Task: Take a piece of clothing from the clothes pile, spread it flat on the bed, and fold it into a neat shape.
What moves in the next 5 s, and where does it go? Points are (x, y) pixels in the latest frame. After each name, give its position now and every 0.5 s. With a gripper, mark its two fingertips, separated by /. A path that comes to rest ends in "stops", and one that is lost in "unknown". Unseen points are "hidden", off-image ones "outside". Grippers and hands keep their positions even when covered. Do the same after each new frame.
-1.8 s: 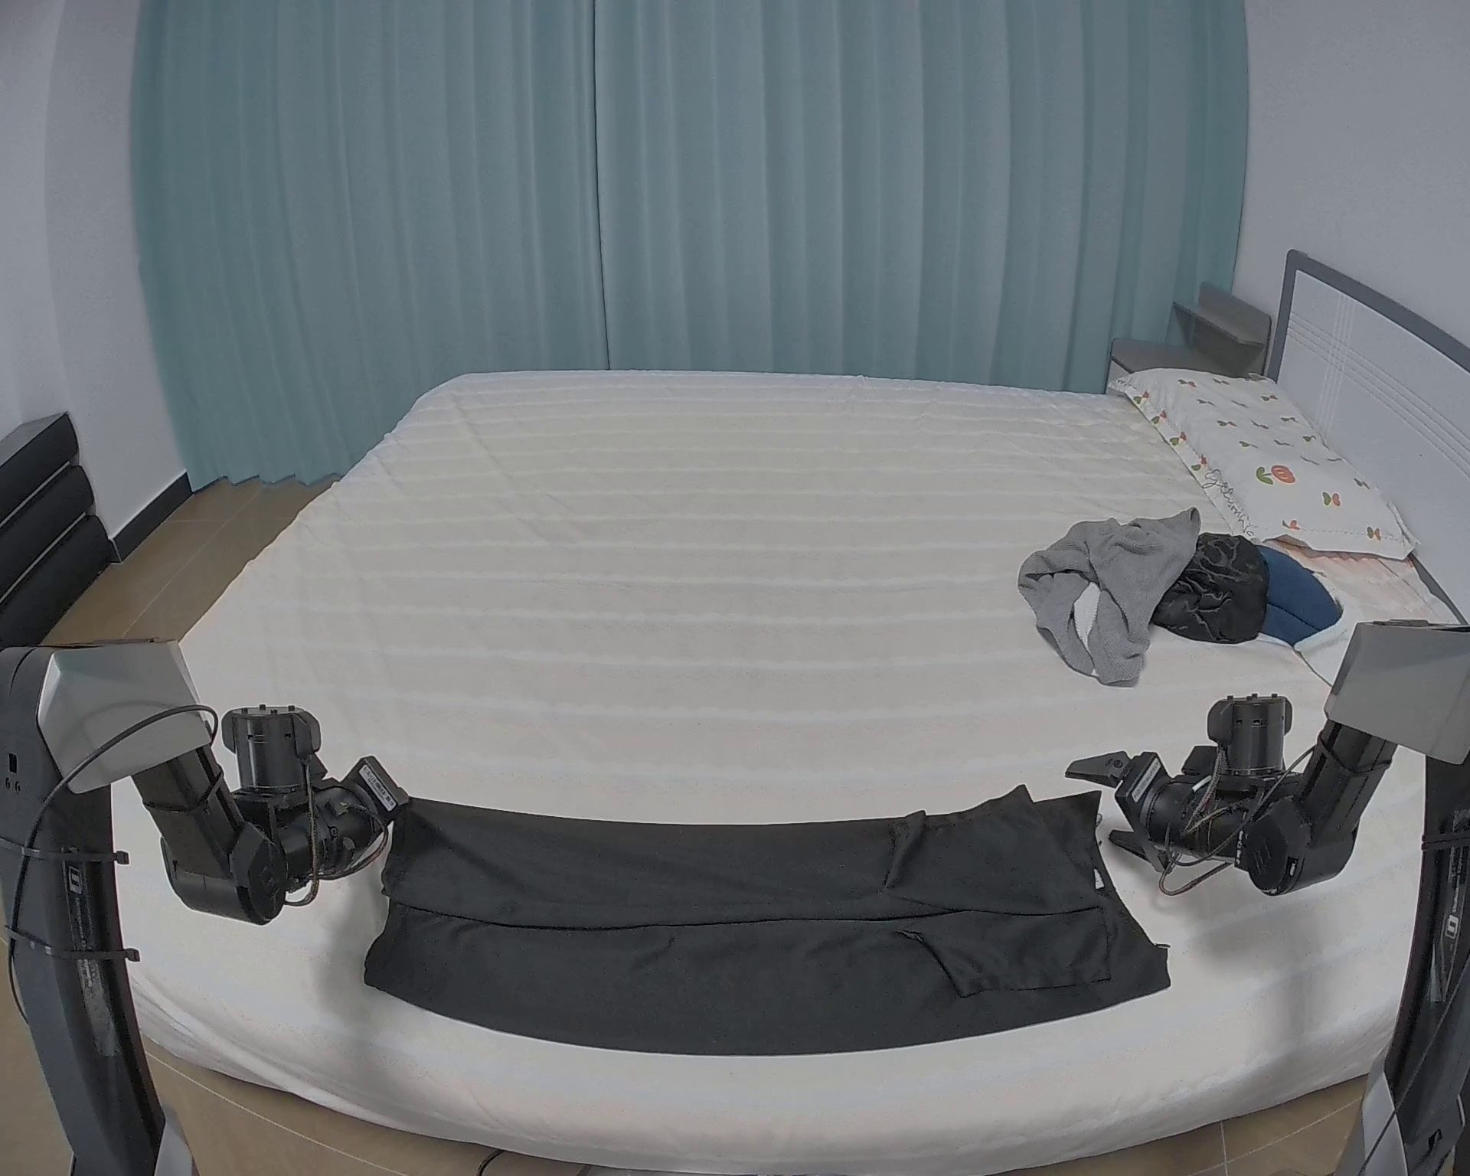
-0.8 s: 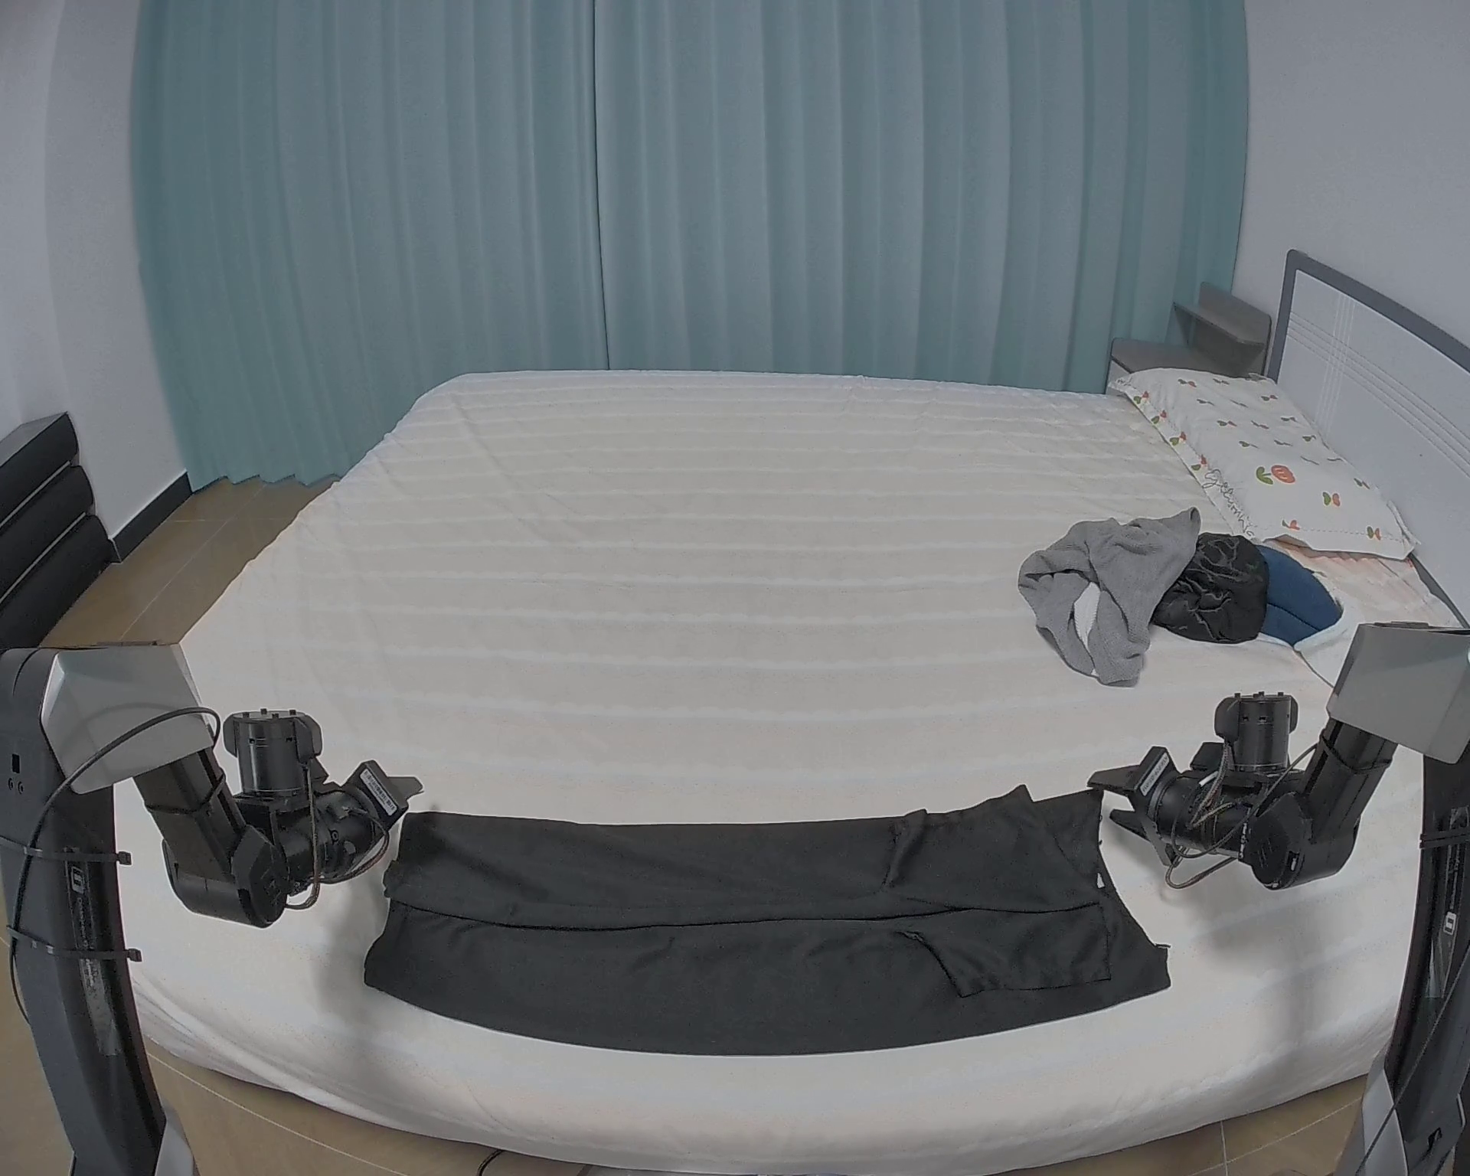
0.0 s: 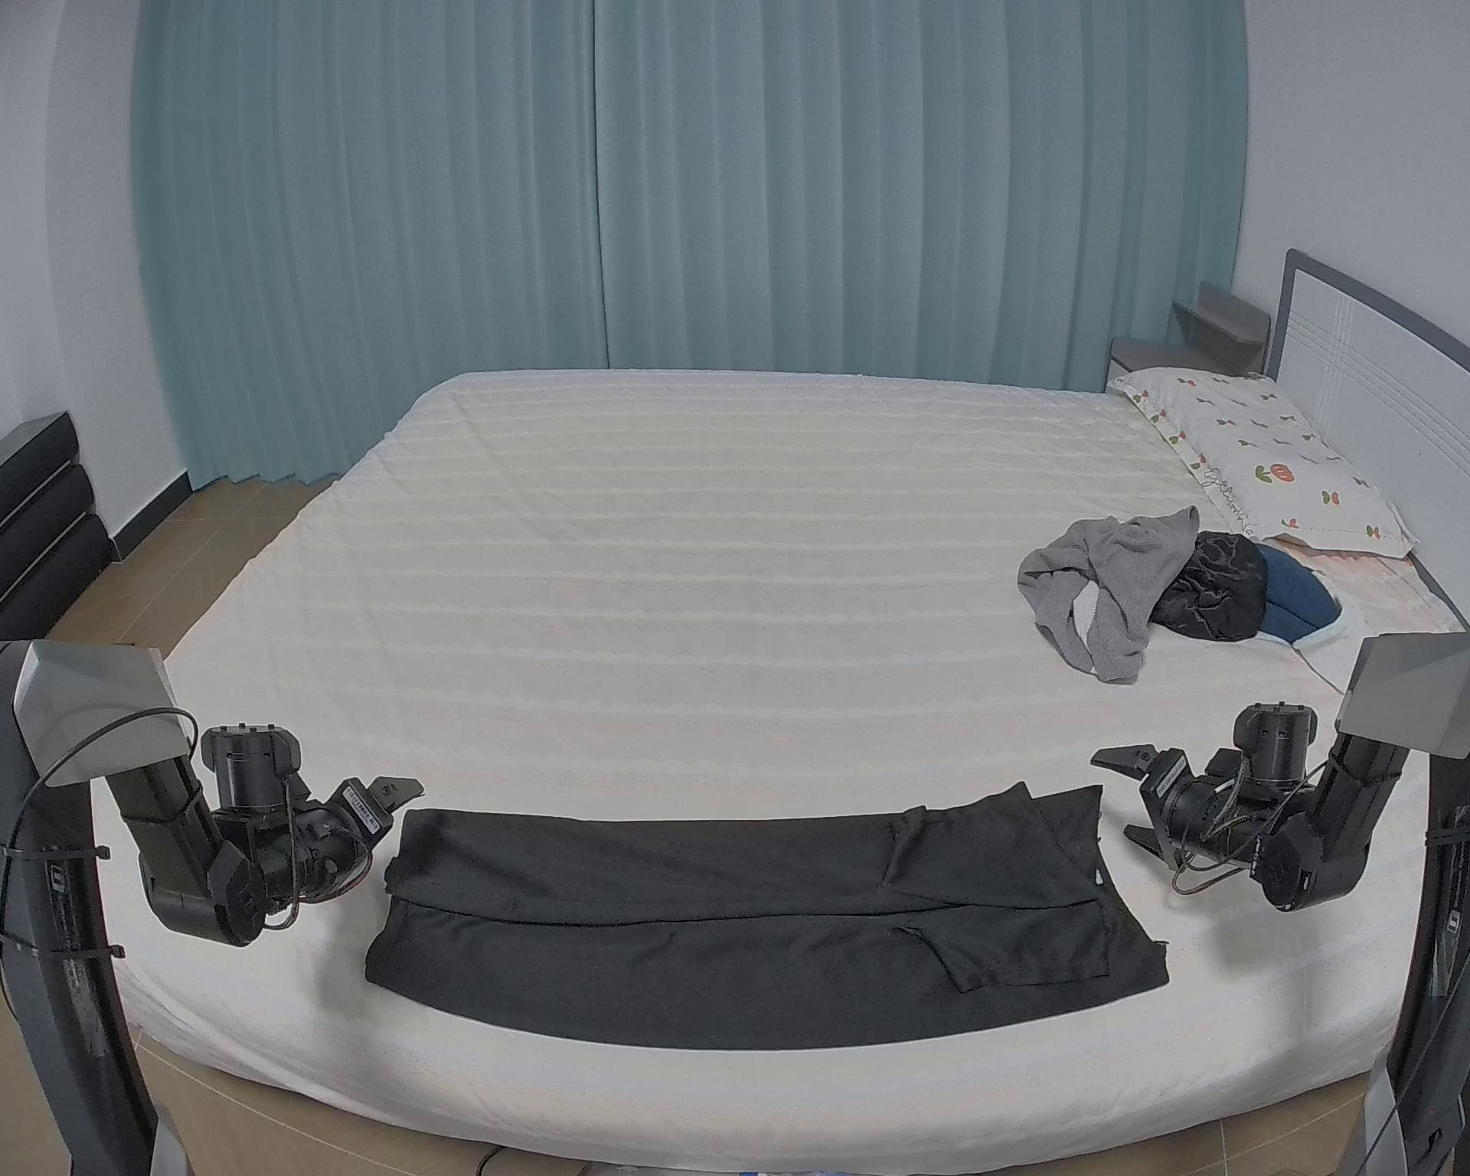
black shirt: (769, 923) (769, 875) (768, 873) (767, 871) (764, 871) (763, 873) (763, 873) (763, 873) (763, 872) stops
robot's left gripper: (363, 849)/(418, 789) (370, 878)/(428, 818) (378, 917)/(443, 862) (395, 911)/(399, 908) (380, 921)/(384, 918) (342, 904)/(414, 856) (383, 825)/(453, 778) (397, 857)/(472, 824) (435, 859)/(455, 852) (434, 843)/(440, 841) (435, 830)/(441, 827)

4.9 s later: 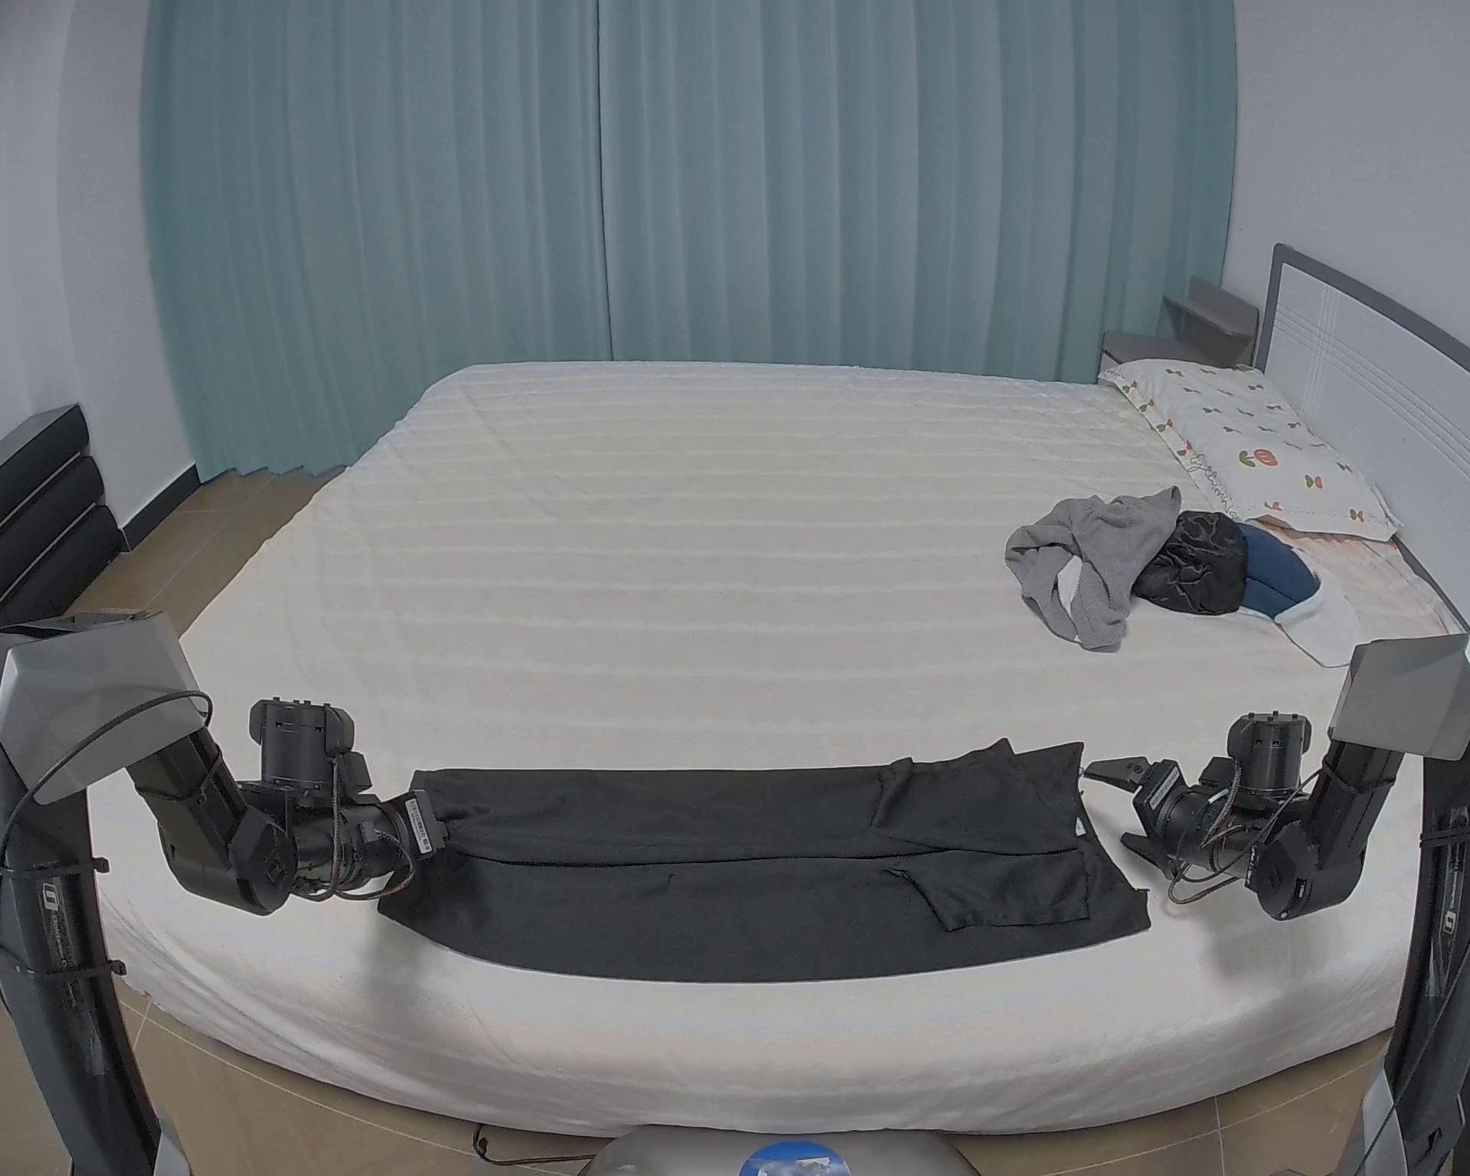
black shirt: (763, 866) (766, 841) (743, 833) (703, 834) (660, 836) (626, 841) (629, 852) (629, 852) (632, 852) (714, 852) (822, 852)
robot's left gripper: (434, 833)/(440, 831) (445, 803)/(450, 800) (464, 771)/(470, 768) (516, 744)/(523, 741) (631, 721)/(639, 719) (713, 733)/(722, 731) (691, 771)/(803, 732) (608, 783)/(713, 728) (551, 815)/(634, 743) (514, 833)/(580, 754) (524, 841)/(589, 765)
robot's right gripper: (1095, 762)/(1128, 829) (1095, 761)/(1127, 829) (1097, 752)/(1129, 819) (1099, 755)/(1130, 822) (1096, 758)/(1127, 824) (1096, 758)/(1128, 824) (1096, 759)/(1127, 825) (1096, 759)/(1127, 825) (1094, 762)/(1126, 828) (1018, 791)/(1061, 853) (964, 809)/(1014, 865)

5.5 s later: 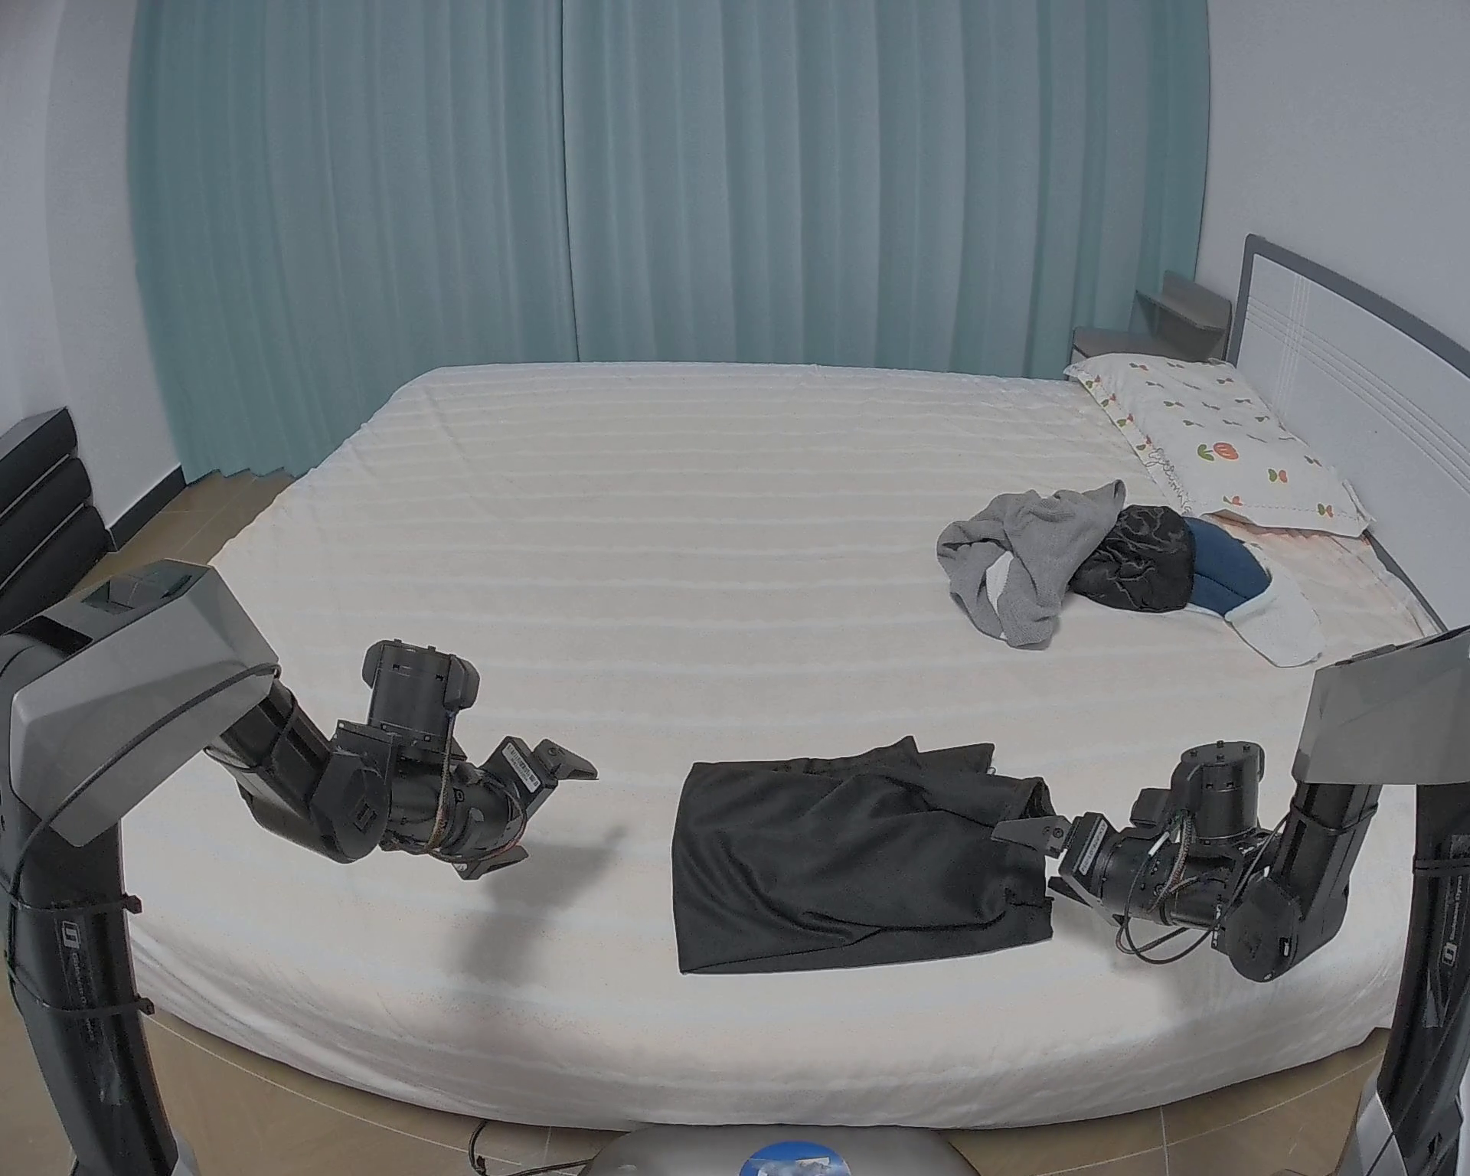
black shirt: (857, 861) (857, 861) (859, 864) (863, 873) (867, 882) stops
robot's left gripper: (523, 850)/(589, 775) (522, 850)/(589, 775) (522, 851)/(589, 776) (521, 850)/(588, 775) (520, 846)/(587, 771) (519, 850)/(586, 775) (521, 851)/(588, 777) (526, 835)/(592, 760) (642, 801)/(720, 737) (700, 796)/(717, 784) (697, 794)/(702, 791)
robot's right gripper: (1001, 820)/(1053, 870) (1010, 832)/(1057, 873) (1058, 866)/(1061, 868) (1072, 887)/(1075, 888) (1050, 819)/(1106, 857) (976, 833)/(1035, 876) (953, 764)/(1010, 811) (1023, 694)/(1062, 754) (1022, 717)/(1060, 776) (999, 727)/(1043, 780) (1001, 757)/(1022, 776)

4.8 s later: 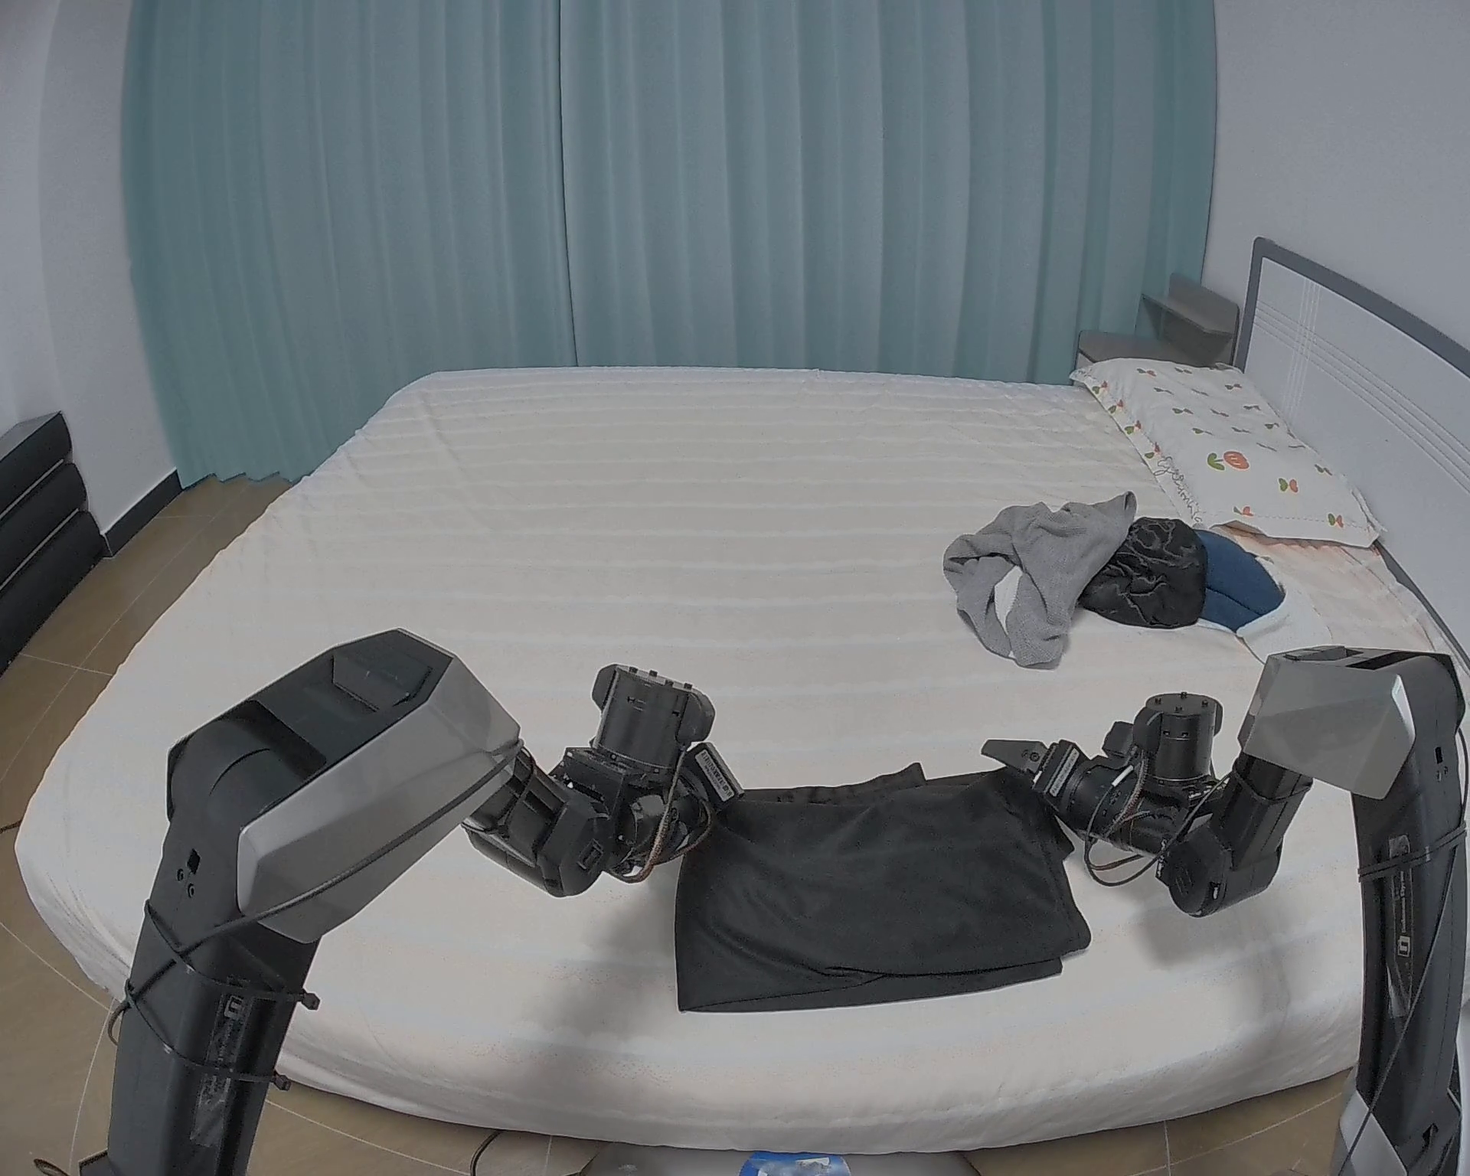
robot's left gripper: (698, 794)/(703, 791) (688, 793)/(693, 790) (682, 799)/(692, 792) (640, 819)/(717, 758) (612, 806)/(684, 740) stops
robot's right gripper: (990, 736)/(1037, 782) (1025, 760)/(1028, 764) (1026, 758)/(1038, 770) (1024, 783)/(1069, 834) (1034, 866)/(1083, 912) (1067, 918)/(1070, 920) (1070, 916)/(1081, 923) (1049, 798)/(1097, 841) (1020, 728)/(1064, 774) (999, 719)/(1044, 764) (1023, 754)/(1025, 757)

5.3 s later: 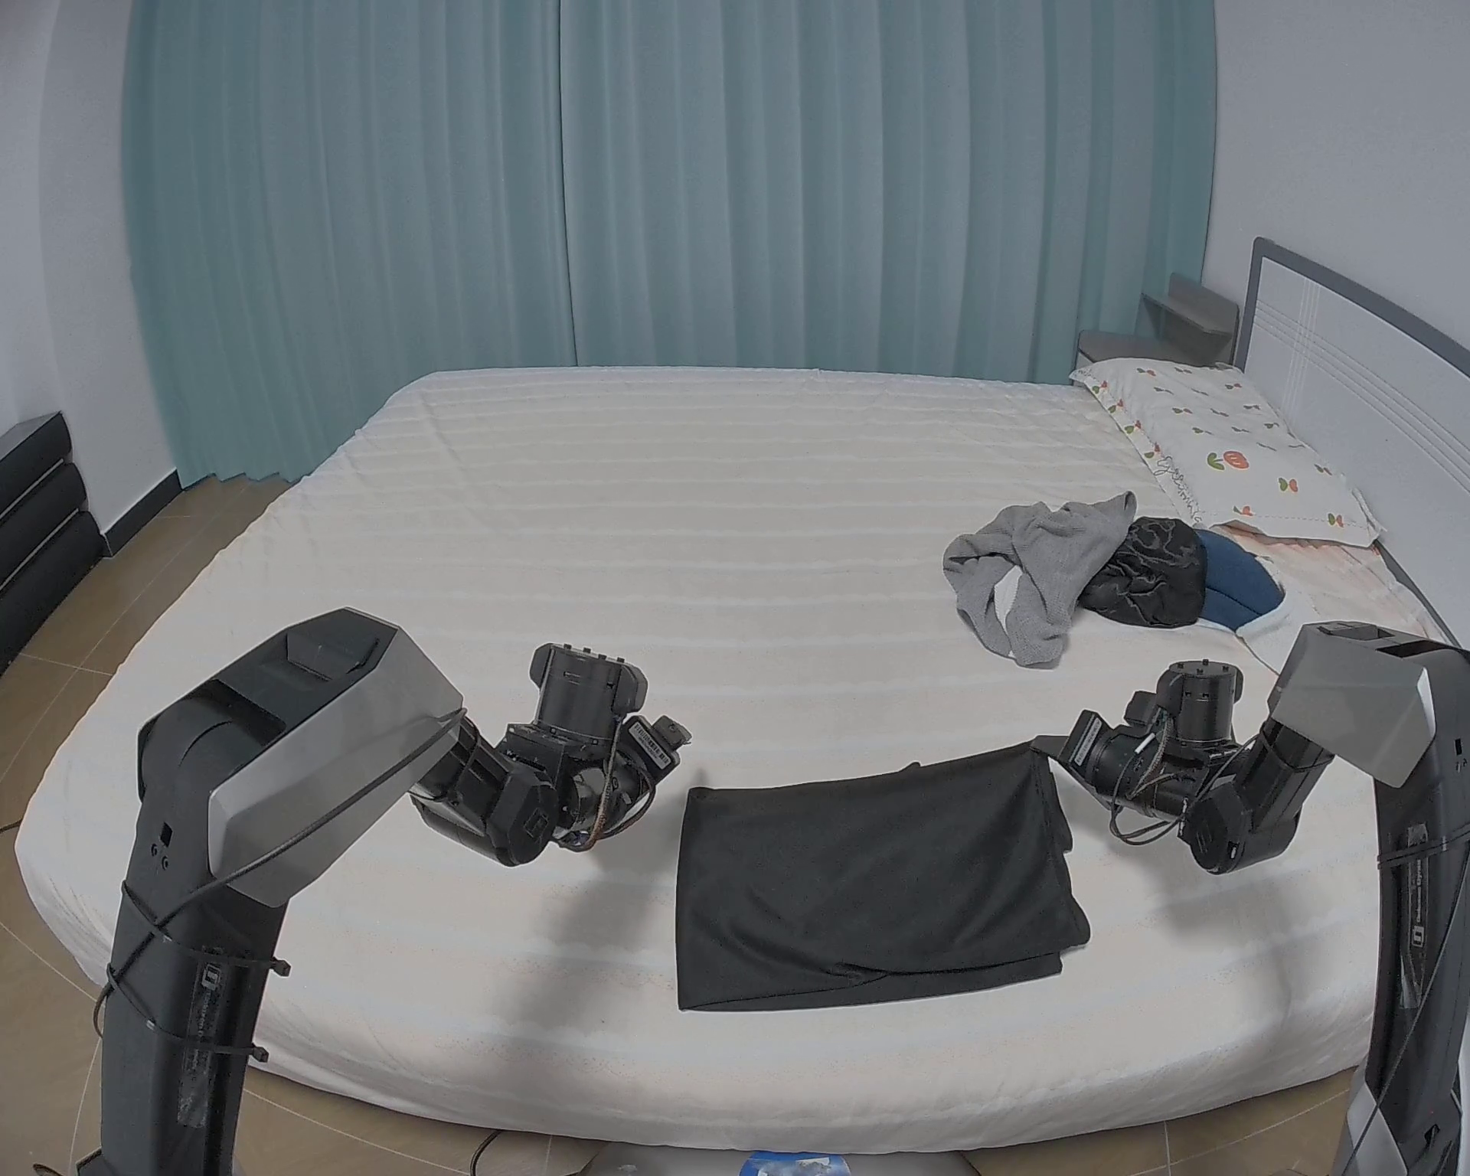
black shirt: (877, 882) (877, 884) (877, 884) (863, 867) (833, 858) (797, 868) stops
robot's left gripper: (610, 804)/(682, 738) (610, 804)/(682, 739) (611, 810)/(684, 744) (621, 808)/(694, 742) (621, 804)/(694, 736) (580, 828)/(664, 777) (583, 850)/(666, 801) (619, 840)/(625, 837) (618, 834)/(623, 831) (617, 822)/(623, 819) (614, 820)/(620, 817)
robot's right gripper: (1041, 733)/(1043, 735) (1043, 741)/(1045, 743) (1030, 734)/(1075, 786) (1062, 730)/(1095, 794) (1060, 751)/(1093, 815) stops

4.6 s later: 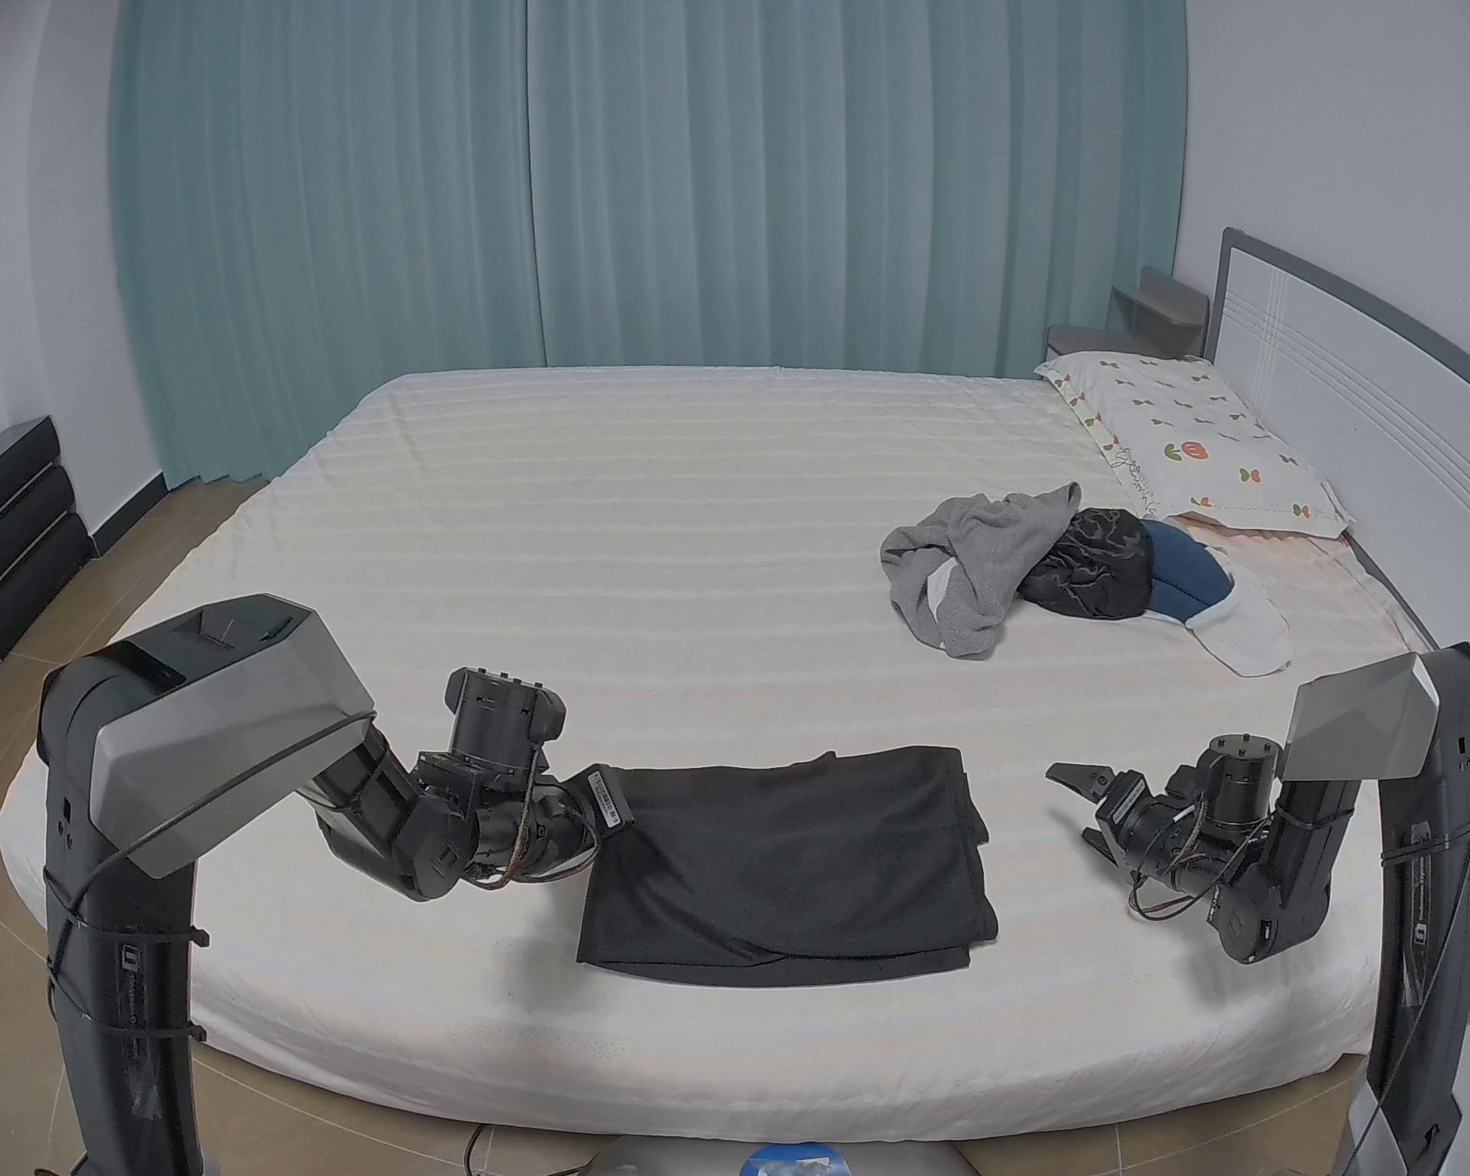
robot's left gripper: (616, 820)/(621, 818) (614, 820)/(619, 817) (612, 816)/(617, 813) (612, 815)/(617, 813) (613, 815)/(618, 812) (618, 820)/(623, 817) (607, 834)/(639, 816) (574, 842)/(658, 795) (540, 818)/(624, 765) (426, 704)/(521, 637) (203, 667)/(311, 614)
robot's right gripper: (1055, 762)/(1088, 824) (1056, 762)/(1088, 824) (1056, 762)/(1088, 824) (1056, 763)/(1088, 824) (1056, 763)/(1088, 825) (1056, 763)/(1088, 825) (1055, 763)/(1087, 825) (1051, 768)/(1084, 829) (1056, 767)/(1094, 828) (1155, 698)/(1210, 747) (1293, 702)/(1349, 727)

